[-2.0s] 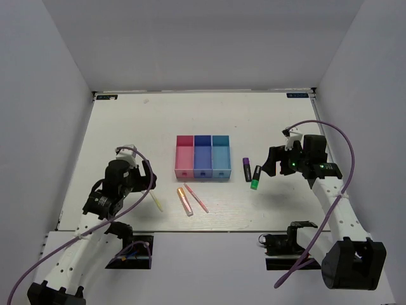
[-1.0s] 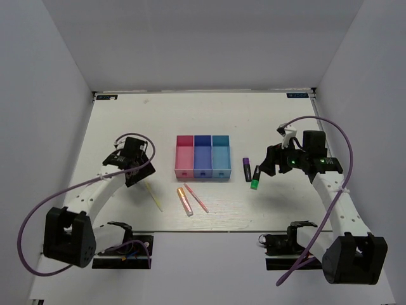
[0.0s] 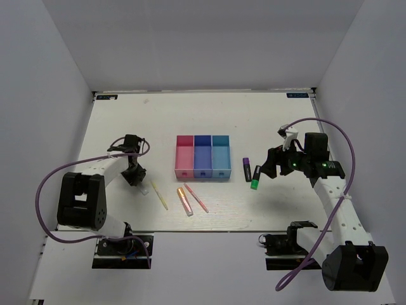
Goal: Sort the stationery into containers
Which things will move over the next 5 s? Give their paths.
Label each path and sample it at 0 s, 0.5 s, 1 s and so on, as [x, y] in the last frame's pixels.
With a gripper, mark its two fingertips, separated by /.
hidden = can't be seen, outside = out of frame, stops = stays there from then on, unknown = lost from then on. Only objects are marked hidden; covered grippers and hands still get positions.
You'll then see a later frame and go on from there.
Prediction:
orange-capped clear highlighter: [140, 184] [176, 145] [184, 147] [189, 158] stops
amber-capped orange highlighter: [185, 201] [185, 201] [185, 201] [185, 201] [185, 201] [185, 201] [185, 201] [189, 199] [189, 189] [187, 153] [185, 150]
thin yellow pen: [159, 194] [165, 191] stops
robot's left gripper: [136, 183]/[140, 180] [174, 135]/[179, 134] [181, 145]/[187, 145] [183, 145]/[186, 145] [136, 187]/[153, 183] [130, 191]/[147, 185] [128, 191]/[145, 185] [128, 191]/[145, 185] [133, 193]/[148, 187] [141, 194]/[153, 188] [144, 193]/[156, 187]
robot's right gripper: [260, 168]/[274, 162] [266, 167]/[266, 167] [258, 174]/[270, 166] [258, 173]/[258, 173] [209, 198]/[213, 187] [180, 200]/[188, 188] [182, 199]/[187, 193] [183, 198]/[185, 195] [180, 186]/[183, 183] [181, 140]/[185, 138] [180, 144]/[185, 143]

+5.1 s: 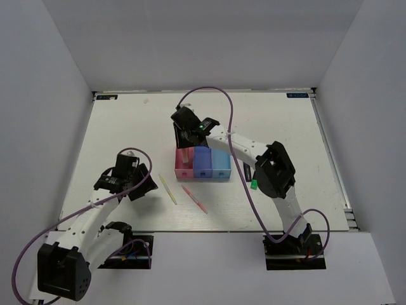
thin yellow pen: [167, 189] [167, 189] [167, 189] [166, 193] [173, 184] [193, 155] [204, 153] [209, 158] stops
robot's left gripper: [145, 193]/[156, 187] [151, 187]/[162, 183] [159, 186]/[165, 184] [163, 185]/[163, 185] [167, 179]/[167, 178] [195, 141]/[196, 141] [199, 142]/[205, 141] [177, 145]/[189, 144] [129, 184]/[146, 180] [127, 191]/[143, 187] [125, 193]/[142, 188]
robot's right gripper: [179, 144]/[186, 143] [188, 142]/[188, 142] [216, 160]/[221, 158] [217, 173]/[223, 168] [217, 180]/[223, 172] [229, 175]/[229, 175] [227, 182]/[232, 175] [215, 201]/[217, 195] [194, 207]/[197, 198] [193, 201]/[194, 200] [198, 203]/[198, 203]

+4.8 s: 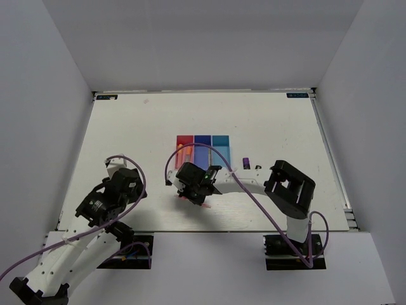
thin pink pen: [195, 201] [195, 179] [202, 150] [202, 149] [203, 147] [205, 149] [205, 150] [204, 151] [204, 151] [200, 156] [198, 157]
robot's left gripper: [125, 193]/[142, 188] [127, 193]/[143, 188] [128, 193]/[144, 188] [128, 193]/[144, 188] [130, 193]/[146, 188] [131, 193]/[146, 188] [130, 194]/[146, 189] [130, 194]/[146, 189] [131, 194]/[146, 189] [131, 194]/[146, 189] [148, 189]/[148, 189]
robot's right gripper: [194, 201]/[194, 201] [193, 178]/[193, 178] [205, 142]/[205, 142] [202, 149]/[204, 148] [204, 148]/[210, 146] [203, 150]/[208, 149] [204, 150]/[209, 149] [203, 150]/[210, 149] [203, 150]/[209, 149] [203, 150]/[210, 149] [225, 143]/[225, 143]

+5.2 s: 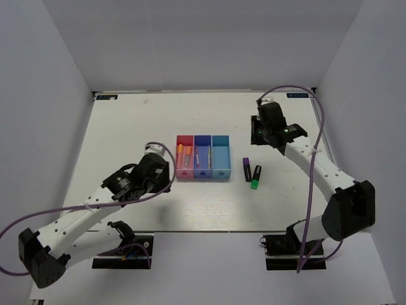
green-capped black highlighter: [256, 177] [256, 177] [256, 175] [258, 168] [229, 154] [218, 155] [216, 158] stops
purple-capped black highlighter: [247, 170] [247, 170] [247, 170] [247, 170] [247, 170] [247, 170] [247, 170] [247, 170] [247, 169] [230, 149] [223, 158]
robot's left gripper: [159, 183]/[170, 184] [178, 181]/[195, 187] [174, 183]/[192, 189] [172, 184]/[189, 189] [171, 185]/[188, 190] [168, 186]/[185, 190] [163, 187]/[180, 191] [159, 189]/[177, 193] stops
robot's right gripper: [252, 139]/[258, 139] [256, 168]/[265, 169] [256, 172]/[261, 172] [256, 164]/[260, 164] [221, 137]/[225, 136] [212, 144]/[221, 143] [240, 146]/[246, 145] [240, 166]/[250, 164] [245, 165]/[249, 164] [226, 142]/[231, 141] [218, 145]/[228, 145]

